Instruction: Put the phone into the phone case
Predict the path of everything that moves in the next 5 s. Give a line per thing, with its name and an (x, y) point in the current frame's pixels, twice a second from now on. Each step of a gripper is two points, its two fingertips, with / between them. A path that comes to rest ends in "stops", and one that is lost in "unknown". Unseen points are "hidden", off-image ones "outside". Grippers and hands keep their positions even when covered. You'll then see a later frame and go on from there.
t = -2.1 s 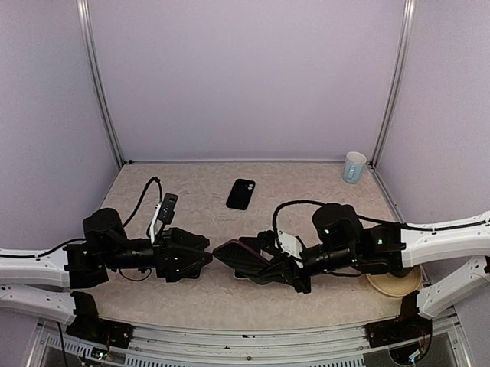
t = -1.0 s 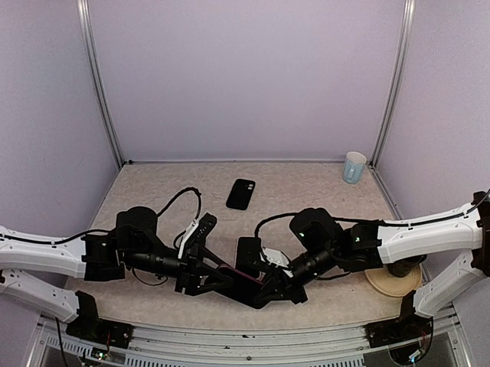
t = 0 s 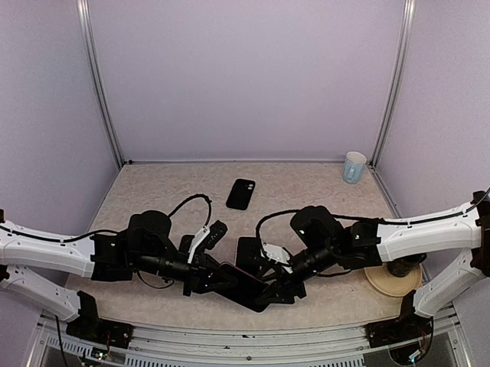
dark phone with purple edge: (243, 287) (245, 281) (246, 272) (243, 262) (244, 260) (246, 259) (257, 248) (270, 234) (277, 229) (281, 225) (284, 225)
robot's left gripper: (235, 280)/(236, 282) (237, 266)/(238, 268) (239, 267)/(240, 267) (235, 256)/(236, 256) (236, 254)/(237, 253) (234, 250)/(238, 249) (214, 234)/(227, 230) (201, 219)/(222, 214) (209, 205)/(231, 202) (214, 201)/(233, 200) (216, 203)/(231, 204)
robot's right gripper: (257, 300)/(256, 281) (254, 292)/(259, 261) (246, 291)/(254, 252) (245, 284)/(257, 246) (246, 278)/(256, 251) (249, 279)/(259, 251) (257, 271)/(269, 245) (271, 255)/(288, 233) (277, 253)/(294, 233) (279, 249)/(297, 229) (284, 250)/(302, 230)

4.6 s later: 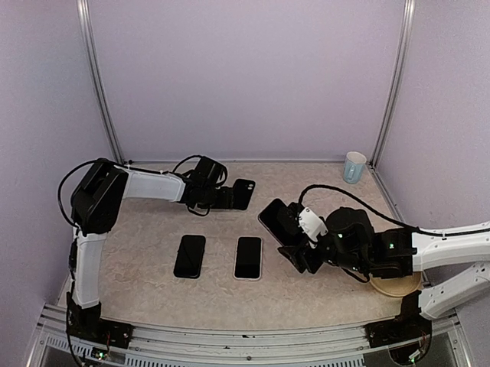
dark phone with purple edge: (283, 224) (285, 226) (285, 228) (285, 230) (285, 230) (288, 225) (289, 226) (289, 226) (295, 221) (300, 214) (298, 211)
black phone case: (242, 194) (242, 194) (240, 195) (237, 198) (236, 205) (239, 211) (239, 212) (242, 212) (250, 208) stops
robot's left gripper: (215, 202)/(232, 201) (216, 202)/(230, 203) (223, 200)/(228, 200) (224, 203)/(225, 203) (224, 215)/(225, 215) (227, 223)/(229, 222) (228, 226)/(239, 220) (237, 222)/(249, 216) (258, 217)/(271, 212) (233, 186)/(249, 178) (229, 176)/(246, 169)
robot's right gripper: (281, 248)/(299, 228) (284, 250)/(302, 230) (284, 252)/(302, 233) (283, 254)/(301, 234) (282, 255)/(300, 235) (285, 250)/(303, 231) (284, 250)/(303, 232) (285, 250)/(304, 232) (291, 247)/(310, 229) (298, 237)/(319, 222) (295, 232)/(315, 218)

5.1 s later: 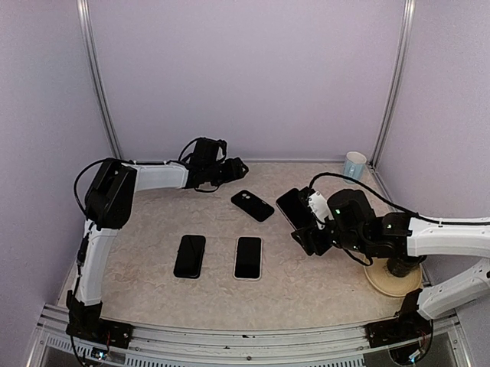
dark phone with purple edge: (298, 211) (297, 212) (297, 212) (297, 217) (291, 235) (282, 248) (279, 248) (279, 244) (275, 236) (272, 226) (276, 225)
black phone case: (253, 206) (258, 209) (264, 213) (268, 216) (269, 216) (269, 216) (269, 216) (269, 216) (269, 216) (269, 216) hidden
robot's left gripper: (230, 176)/(247, 170) (233, 192)/(248, 187) (239, 204)/(253, 199) (241, 217)/(257, 212) (243, 212)/(258, 206) (250, 239)/(264, 233) (267, 250)/(270, 248) (271, 245)/(272, 245) (258, 236)/(259, 236) (258, 220)/(258, 219) (265, 225)/(265, 224)
robot's right gripper: (294, 233)/(314, 219) (294, 234)/(313, 220) (293, 236)/(312, 221) (294, 234)/(313, 220) (292, 259)/(307, 242) (282, 269)/(296, 249) (277, 270)/(291, 248) (278, 266)/(293, 244) (285, 248)/(307, 224) (296, 228)/(311, 218) (283, 225)/(290, 222)

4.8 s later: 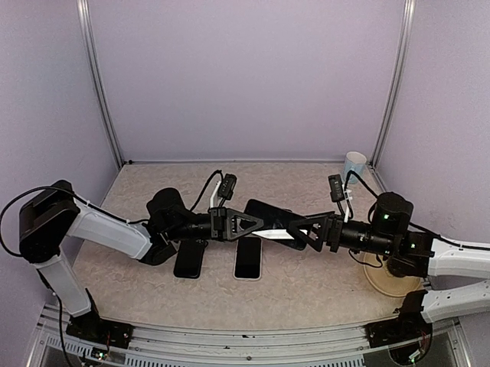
dark phone with purple edge: (275, 225) (277, 224) (278, 224) (279, 225) (279, 224) (282, 221) (289, 214) (288, 203) (283, 205) (277, 204) (275, 206)
robot's left gripper: (263, 224)/(263, 223) (265, 224)/(265, 224) (266, 224)/(266, 224) (266, 223)/(266, 223) (266, 222)/(266, 222) (260, 219)/(260, 216) (224, 189)/(245, 187) (193, 180)/(219, 176) (217, 191)/(240, 186) (229, 203)/(249, 197) (236, 206)/(254, 199)
robot's right gripper: (291, 224)/(301, 219) (280, 225)/(283, 223) (278, 229)/(279, 228) (282, 230)/(283, 227) (284, 228)/(284, 228) (285, 227)/(285, 227) (294, 205)/(295, 205) (291, 206)/(292, 206) (288, 205)/(288, 206) (280, 202)/(281, 203) (279, 206)/(279, 207)

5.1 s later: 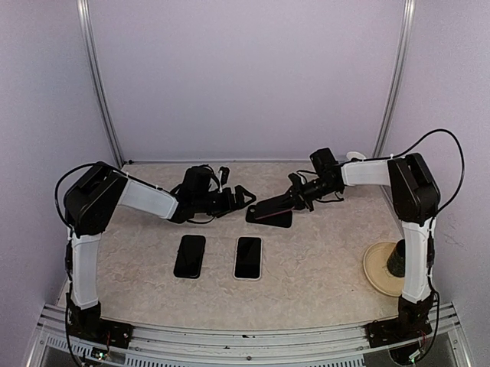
dark phone with purple edge: (275, 206) (273, 208) (272, 210) (272, 210) (271, 210) (271, 210) (271, 210) (268, 211) (264, 214) (264, 212) (266, 206)
robot's left gripper: (236, 206)/(254, 199) (240, 210)/(257, 201) (242, 212)/(258, 204) (246, 214)/(262, 206) (246, 214)/(262, 205) (246, 214)/(262, 205) (247, 214)/(263, 204) (246, 213)/(263, 204) (241, 213)/(256, 203) (235, 213)/(250, 203) (239, 207)/(252, 197)
robot's right gripper: (278, 205)/(279, 206) (277, 206)/(277, 207) (276, 208)/(276, 208) (275, 209)/(276, 210) (274, 209)/(275, 210) (273, 210)/(274, 211) (272, 210)/(272, 211) (270, 211)/(271, 212) (268, 214)/(269, 215) (268, 212)/(269, 213) (271, 207)/(271, 208)

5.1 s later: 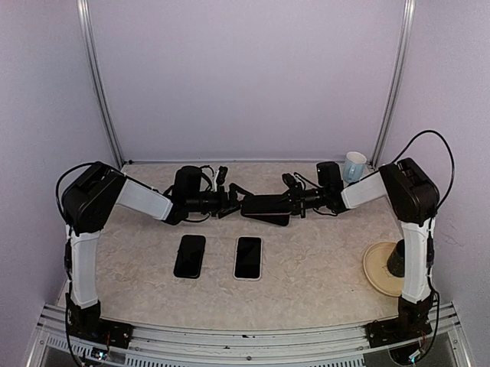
dark phone with purple edge: (266, 205) (266, 203) (266, 208) (266, 207) (266, 207) (266, 207) (265, 209) (264, 208) (263, 207) (260, 210) (259, 220)
robot's left gripper: (240, 207)/(253, 198) (251, 209)/(261, 201) (254, 213)/(260, 207) (255, 213)/(258, 209) (257, 210)/(258, 208) (257, 210)/(258, 208) (256, 212)/(256, 211) (254, 210)/(254, 208) (251, 209)/(251, 207) (249, 211)/(249, 211) (249, 219)/(249, 220)
robot's right gripper: (271, 206)/(271, 206) (270, 204)/(270, 205) (270, 210)/(270, 210) (271, 210)/(271, 211) (271, 209)/(272, 209) (272, 209)/(272, 210) (272, 211)/(273, 213) (278, 204)/(279, 205) (286, 201)/(286, 202) (294, 201)/(293, 204) (287, 215)/(285, 216)

